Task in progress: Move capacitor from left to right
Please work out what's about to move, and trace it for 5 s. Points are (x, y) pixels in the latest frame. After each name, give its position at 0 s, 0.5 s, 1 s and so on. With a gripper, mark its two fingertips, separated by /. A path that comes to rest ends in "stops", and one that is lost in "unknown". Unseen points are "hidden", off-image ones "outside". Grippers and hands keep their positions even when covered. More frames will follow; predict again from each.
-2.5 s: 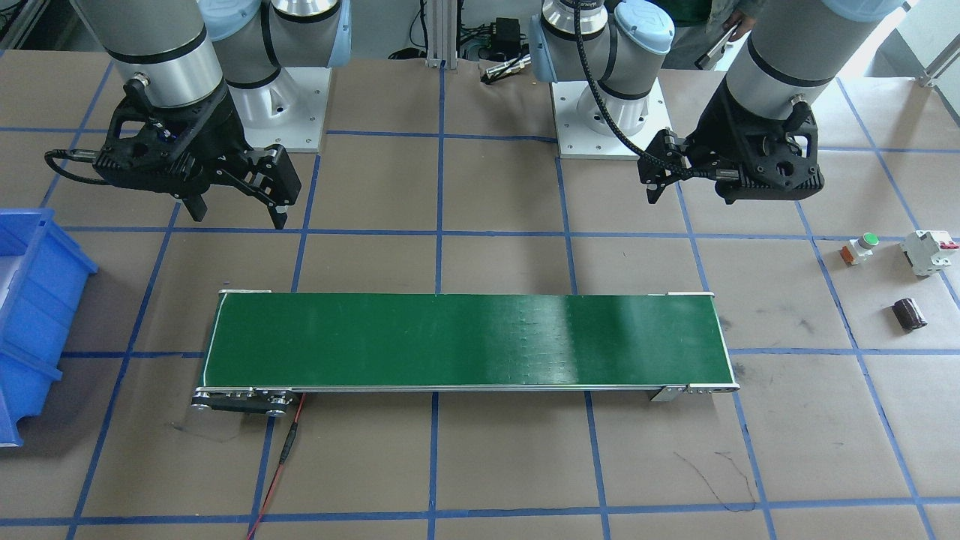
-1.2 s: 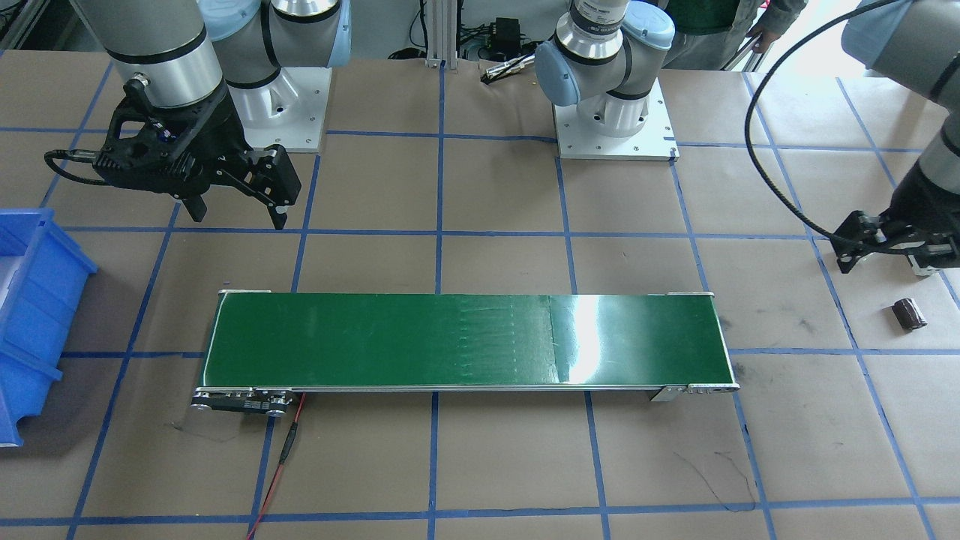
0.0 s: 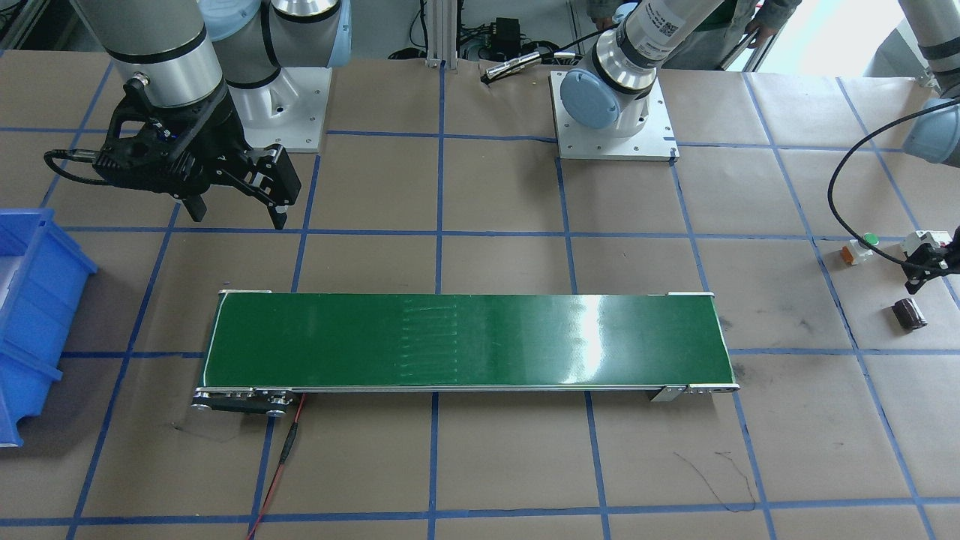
dark cylindrical capacitor: (909, 315) (909, 315) (909, 315) (909, 315) (909, 315) (909, 315) (909, 315) (915, 303) (925, 282) (825, 301) (705, 327)
robot's left gripper: outside/(912, 290) (958, 299)/(908, 302) (943, 304)/(899, 306) (933, 308)/(893, 309) (925, 310)/(888, 311) (919, 311)/(890, 311) (912, 311)/(895, 312) (926, 308)/(908, 309) (934, 273)/(913, 275) (838, 294)/(817, 298) (759, 308)/(733, 312)
robot's right gripper: (279, 223)/(206, 215) (279, 223)/(206, 216) (279, 223)/(206, 215) (279, 223)/(205, 216) (279, 223)/(205, 215) (279, 224)/(205, 216) (278, 223)/(205, 215) (278, 223)/(205, 215) (278, 223)/(204, 215) (264, 222)/(189, 213) (261, 222)/(185, 213)

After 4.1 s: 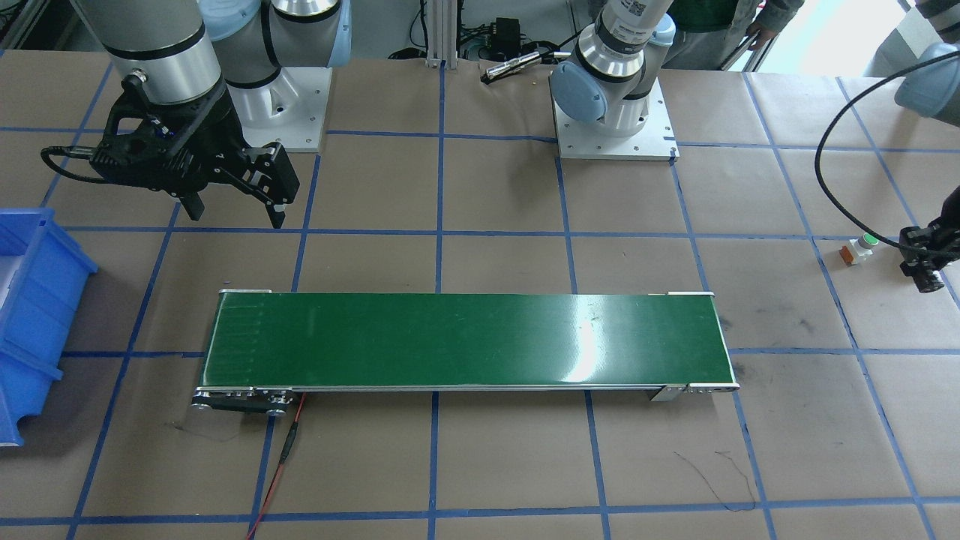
dark cylindrical capacitor: (927, 279) (807, 305) (689, 330) (628, 332) (568, 333) (514, 335) (474, 335) (435, 336) (412, 336) (389, 336) (366, 336)
robot's left gripper: (926, 271)/(905, 273) (822, 298)/(801, 302) (751, 309)/(726, 313) (719, 315)/(696, 318) (752, 303)/(695, 310) (799, 304)/(738, 312) stops
robot's right gripper: (277, 223)/(203, 215) (263, 222)/(187, 213) (261, 222)/(185, 213) (261, 222)/(185, 212) (262, 222)/(185, 216) (268, 230)/(192, 228) (281, 244)/(209, 243) (285, 251)/(217, 250) (284, 250)/(212, 251) (321, 282)/(256, 289) (335, 305)/(274, 313)

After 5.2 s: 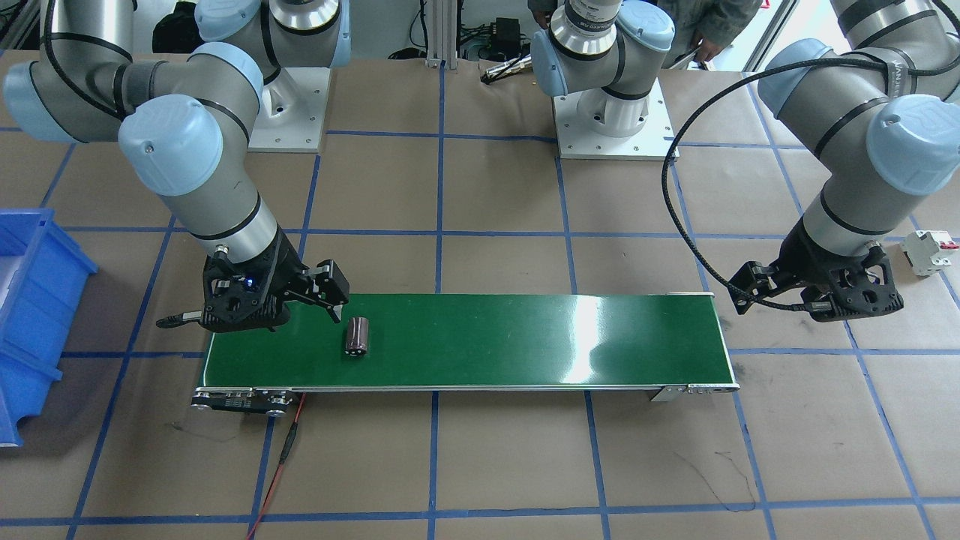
dark cylindrical capacitor: (357, 336) (342, 337) (327, 337) (305, 335) (263, 327) (119, 300) (5, 279) hidden hidden hidden hidden
robot's left gripper: (802, 301)/(741, 309) (802, 300)/(740, 308) (803, 298)/(742, 307) (803, 298)/(742, 306) (804, 297)/(742, 306) (800, 298)/(739, 306) (792, 301)/(732, 308) (789, 296)/(728, 303) (766, 269)/(700, 270) (744, 269)/(676, 265) (728, 268)/(659, 262)
robot's right gripper: (336, 314)/(278, 322) (339, 329)/(286, 336) (338, 332)/(295, 337) (332, 332)/(300, 335) (288, 324)/(265, 325) (137, 291)/(110, 291) outside outside outside outside (6, 341)/outside

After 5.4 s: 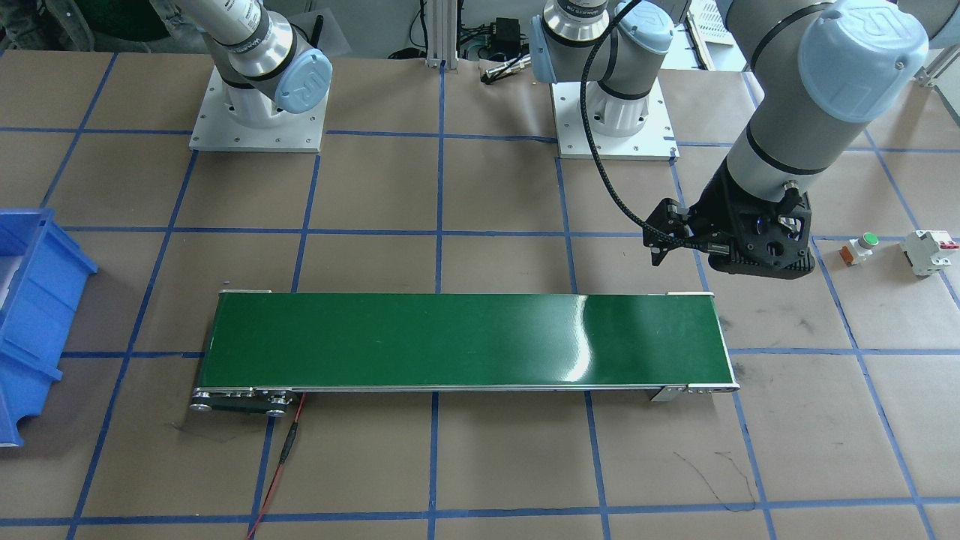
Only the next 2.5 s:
robot's left gripper: (726, 268)/(658, 261) (727, 267)/(658, 261) (728, 267)/(659, 261) (729, 267)/(660, 260) (736, 263)/(665, 257) (738, 249)/(667, 244)
robot's right gripper: outside outside outside (18, 225)/outside (159, 220)/(80, 215) (242, 213)/(165, 209)

